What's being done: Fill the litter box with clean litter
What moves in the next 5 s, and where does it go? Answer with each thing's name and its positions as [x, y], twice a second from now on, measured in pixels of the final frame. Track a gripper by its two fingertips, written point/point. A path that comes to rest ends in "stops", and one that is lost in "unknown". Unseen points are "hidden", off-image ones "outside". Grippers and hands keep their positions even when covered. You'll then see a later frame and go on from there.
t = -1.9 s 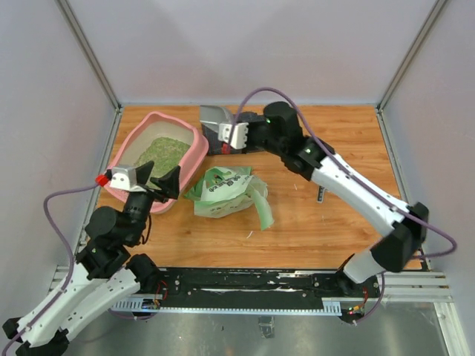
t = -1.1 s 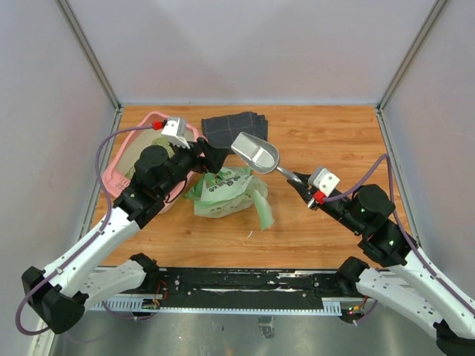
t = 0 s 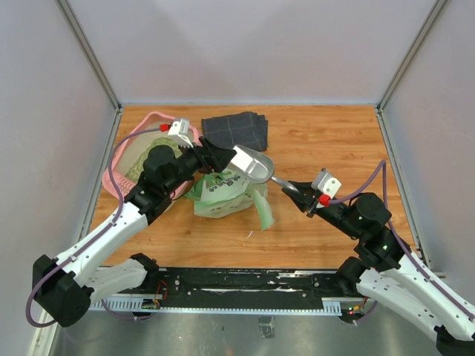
metal scoop: [258, 168] [256, 180] [253, 180] [252, 179] [257, 179] [280, 179] [281, 188] [262, 189] [242, 187] [227, 192] [226, 195]
robot's left gripper: [220, 150]/[235, 150] [232, 159]/[232, 159] [230, 158]/[230, 158] [229, 157]/[229, 157] [223, 159]/[229, 158] [219, 174]/[227, 188] [224, 196]/[226, 204] [223, 204]/[223, 204] [223, 199]/[223, 199] [222, 206]/[222, 206] [223, 205]/[223, 205]
robot's right gripper: [283, 187]/[286, 182] [277, 190]/[282, 181] [275, 201]/[281, 186] [266, 205]/[271, 194] [275, 197]/[277, 192] [311, 193]/[314, 187] [309, 194]/[310, 188] [295, 193]/[295, 187] [283, 184]/[282, 179] [270, 190]/[269, 185] [268, 200]/[268, 195]

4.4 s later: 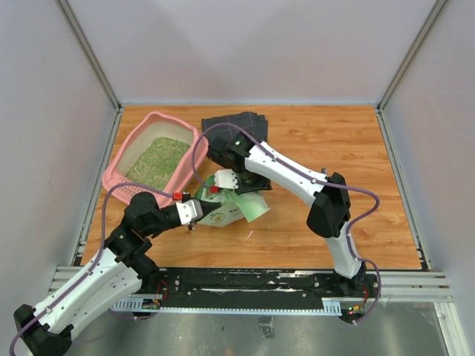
metal scoop: [227, 191] [226, 194] [231, 196] [238, 194] [247, 194] [256, 193] [265, 194] [274, 194] [283, 195] [282, 179] [264, 163]
green litter bag: [229, 201] [228, 202] [225, 201] [225, 199] [227, 198] [229, 197] [229, 196] [228, 196] [228, 196] [228, 193] [227, 189]
robot's left gripper: [222, 206]/[222, 206] [223, 205]/[223, 205] [223, 204]/[223, 204] [220, 200]/[220, 200] [218, 194]/[218, 194] [215, 191]/[215, 191] [215, 191]/[215, 191] [215, 191]/[215, 191] [214, 189]/[214, 189] stops
robot's right gripper: [270, 189]/[269, 184] [269, 198]/[269, 193] [261, 204]/[261, 200] [256, 201]/[256, 196] [266, 197]/[266, 192] [275, 200]/[276, 195] [286, 202]/[287, 197] [296, 205]/[297, 200] [305, 210]/[307, 204] [309, 197]/[311, 191] [290, 176]/[292, 170]

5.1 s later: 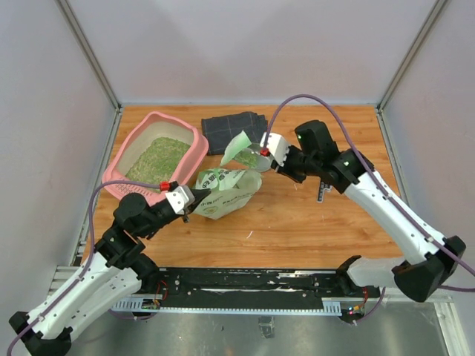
metal scoop: [257, 159] [230, 133] [190, 121] [182, 124] [174, 127] [177, 124] [199, 127] [244, 148] [280, 176] [288, 192] [282, 203]
green litter bag: [227, 188] [228, 201] stops
robot's left gripper: [210, 190]/[210, 190] [206, 183]/[209, 188] [135, 156]/[167, 173] [96, 164]/[131, 174] [89, 165]/[125, 172] [105, 165]/[138, 171] [150, 167]/[170, 178] [208, 187]/[214, 197] [237, 205]/[240, 216] [245, 218]/[246, 219] [236, 200]/[236, 200]
robot's right gripper: [281, 172]/[283, 167] [253, 147]/[255, 142] [216, 128]/[217, 123] [204, 119]/[203, 115] [193, 117]/[189, 114] [190, 112]/[186, 110] [230, 113]/[229, 107] [272, 158]/[273, 152] [310, 193]/[312, 187] [322, 202]/[324, 196] [308, 211]/[309, 205]

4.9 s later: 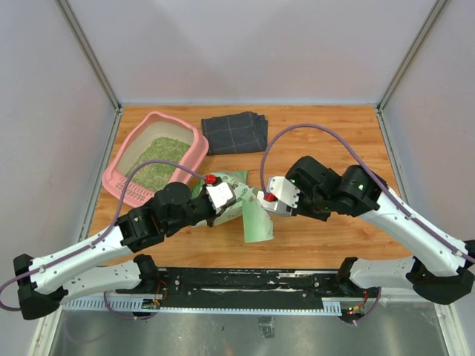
metal scoop: [285, 204] [262, 195] [249, 187] [251, 186] [237, 183] [220, 188] [215, 190] [221, 191] [229, 191] [235, 191] [245, 191]
green litter bag: [229, 202] [229, 202] [226, 198] [223, 198] [226, 199] [221, 199] [216, 196] [216, 195] [216, 194] [218, 195] [220, 195]
robot's left gripper: [236, 201]/[236, 201] [230, 203]/[234, 216] [223, 211]/[225, 215] [218, 209]/[218, 209] [218, 207]/[218, 207] [219, 210]/[219, 210] [219, 211]/[219, 211] [218, 209]/[218, 209] [215, 204]/[215, 204] [213, 202]/[213, 202] [210, 199]/[210, 199]
robot's right gripper: [312, 212]/[313, 206] [290, 203]/[290, 197] [277, 188]/[277, 182] [279, 190]/[280, 184] [271, 181]/[271, 175] [261, 183]/[261, 178] [257, 193]/[257, 188] [251, 195]/[252, 191] [252, 196]/[253, 191] [255, 195]/[255, 190] [264, 199]/[266, 194]

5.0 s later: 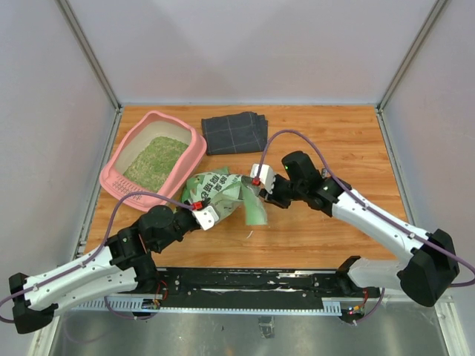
metal scoop: [246, 191] [255, 192] [258, 188] [256, 187] [232, 188] [222, 190] [220, 192] [228, 191] [235, 191] [246, 190] [253, 191]
robot's left gripper: [210, 199]/[210, 199] [209, 198]/[209, 198] [207, 195]/[207, 195] [212, 201]/[212, 201] [219, 206]/[219, 206] [221, 207]/[221, 207] [220, 209]/[220, 209] [216, 206]/[216, 206] [212, 201]/[212, 201] [208, 198]/[208, 198] [205, 196]/[205, 196]
robot's right gripper: [265, 200]/[266, 195] [271, 204]/[272, 199] [278, 201]/[279, 196] [275, 194]/[276, 188] [267, 185]/[267, 179] [258, 188]/[257, 183] [250, 197]/[250, 192] [247, 198]/[247, 194] [250, 198]/[251, 193] [263, 201]/[264, 196] [271, 204]/[273, 198]

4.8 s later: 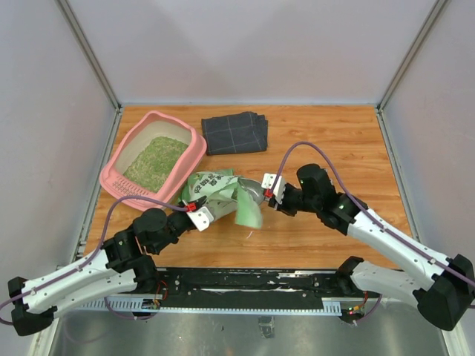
metal scoop: [251, 191] [259, 189] [270, 183] [260, 162] [216, 130] [182, 128] [170, 133] [171, 128] [200, 111] [249, 133] [291, 141]
robot's left gripper: [206, 197]/[206, 197] [206, 196]/[206, 196] [204, 191]/[204, 191] [211, 210]/[211, 210] [189, 187]/[202, 204] [89, 162]/[122, 176] [76, 165]/[110, 176] [86, 165]/[121, 177] [115, 169]/[147, 184] [180, 179]/[197, 198] [207, 187]/[219, 205]
robot's right gripper: [268, 204]/[269, 199] [275, 203]/[277, 198] [294, 202]/[296, 196] [289, 182]/[292, 176] [242, 135]/[243, 129] [205, 123]/[203, 118] [189, 122]/[185, 120] [188, 116]/[184, 114] [225, 110]/[224, 105] [274, 154]/[277, 149] [304, 156]/[308, 154]

